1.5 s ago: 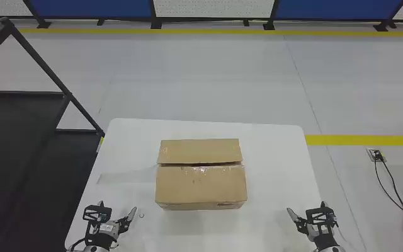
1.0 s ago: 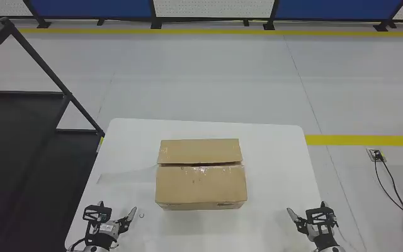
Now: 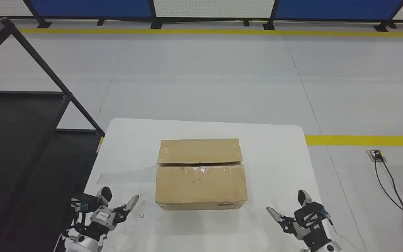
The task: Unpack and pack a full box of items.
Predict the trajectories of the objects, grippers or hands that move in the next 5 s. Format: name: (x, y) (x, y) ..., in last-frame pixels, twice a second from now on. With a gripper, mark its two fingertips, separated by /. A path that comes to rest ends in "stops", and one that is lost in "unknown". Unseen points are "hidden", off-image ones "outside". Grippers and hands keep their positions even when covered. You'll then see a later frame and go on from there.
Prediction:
robot's left gripper: (105, 189)/(139, 198) (105, 183)/(139, 188) (100, 167)/(130, 170) (106, 162)/(136, 164) (107, 159)/(135, 159) (114, 159)/(141, 161) (135, 167)/(162, 183) (143, 180)/(167, 206) (142, 186)/(166, 212) stops
robot's right gripper: (265, 211)/(302, 192) (258, 213)/(291, 191) (250, 189)/(267, 173) (243, 184)/(257, 171) (238, 175)/(245, 166) (245, 193)/(243, 175) (245, 223)/(241, 193) (246, 237)/(242, 205) (251, 223)/(242, 199) (246, 217)/(239, 198) (232, 170)/(234, 174)

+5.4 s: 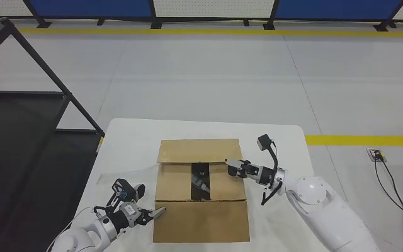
robot's left gripper: (141, 186)/(166, 210) (141, 186)/(166, 210) (141, 186)/(166, 211) (141, 186)/(166, 211) (141, 186)/(166, 211) (143, 190)/(167, 216) (145, 190)/(168, 216) (144, 188)/(168, 214) (121, 179)/(146, 198) (115, 177)/(141, 194) (117, 178)/(143, 194)
robot's right gripper: (226, 161)/(230, 167) (227, 141)/(229, 148) (227, 140)/(229, 146) (217, 122)/(223, 136) (211, 108)/(221, 124) (210, 110)/(223, 126) (207, 114)/(224, 130) (208, 108)/(219, 124) (191, 138)/(206, 147) (184, 149)/(200, 158) (179, 149)/(191, 160)

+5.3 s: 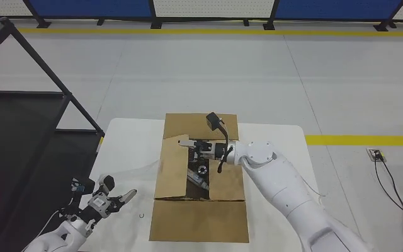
robot's left gripper: (109, 178)/(136, 192) (87, 183)/(120, 189) (87, 183)/(120, 188) (73, 188)/(109, 191) (70, 190)/(106, 193) (83, 189)/(120, 193) (93, 171)/(130, 174) (79, 176)/(117, 172) (83, 181)/(119, 174) (74, 180)/(111, 169) (60, 185)/(96, 166)
robot's right gripper: (179, 142)/(187, 154) (167, 132)/(174, 146) (167, 131)/(172, 147) (141, 131)/(153, 148) (135, 132)/(148, 147) stops

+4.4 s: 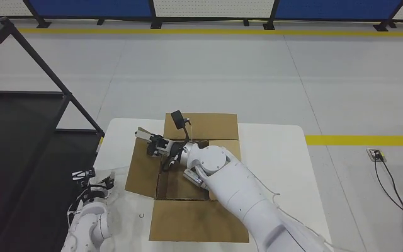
robot's left gripper: (77, 181)/(115, 172) (61, 184)/(98, 166) (72, 185)/(108, 171) (63, 190)/(100, 175) (73, 187)/(111, 193) (84, 183)/(121, 186) (88, 182)/(124, 185) (95, 185)/(130, 188) (95, 185)/(131, 189) (80, 178)/(119, 181) (71, 173)/(117, 181)
robot's right gripper: (136, 133)/(151, 148) (137, 133)/(151, 148) (137, 132)/(151, 148) (139, 132)/(153, 148) (135, 137)/(151, 152) (133, 140)/(149, 153) (139, 132)/(148, 144) (160, 130)/(160, 139) (167, 131)/(166, 140) (172, 133)/(170, 141) (187, 144)/(183, 145)

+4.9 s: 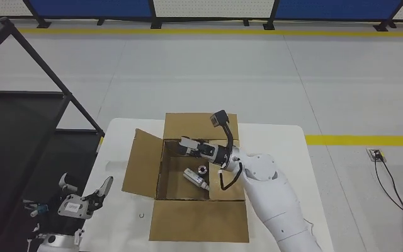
robot's left gripper: (68, 174)/(113, 179) (122, 167)/(163, 186) (129, 167)/(170, 187) (147, 159)/(182, 179) (167, 159)/(196, 172) (177, 164)/(201, 169) (189, 167)/(209, 165) (203, 167)/(221, 162) (211, 166)/(228, 162) (218, 159)/(237, 162) (237, 154)/(261, 158)
robot's right gripper: (181, 142)/(178, 145) (223, 156)/(213, 151) (227, 156)/(217, 151) (226, 168)/(216, 155) (256, 183)/(236, 163) (250, 191)/(232, 167) (254, 192)/(236, 169) (256, 193)/(237, 168) (262, 196)/(241, 169) (262, 210)/(243, 176) (262, 225)/(249, 190)

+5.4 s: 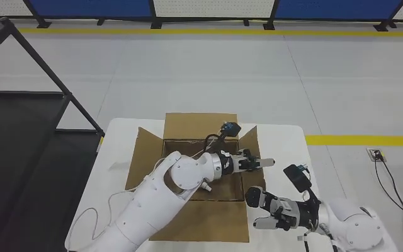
robot's left gripper: (248, 156)/(275, 162) (247, 151)/(273, 157) (212, 141)/(231, 145) (188, 141)/(200, 142) (180, 141)/(190, 139) (171, 149)/(180, 143) (171, 148)/(181, 142) (170, 147)/(180, 142) (170, 147)/(180, 142) (166, 147)/(175, 143) (160, 150)/(166, 144)
robot's right gripper: (256, 228)/(246, 194) (256, 207)/(254, 185) (262, 191)/(263, 176) (258, 186)/(264, 174) (247, 185)/(259, 174) (242, 182)/(259, 175) (238, 182)/(255, 178) (233, 184)/(251, 179) (233, 181)/(251, 175) (217, 181)/(236, 159) (211, 183)/(231, 160)

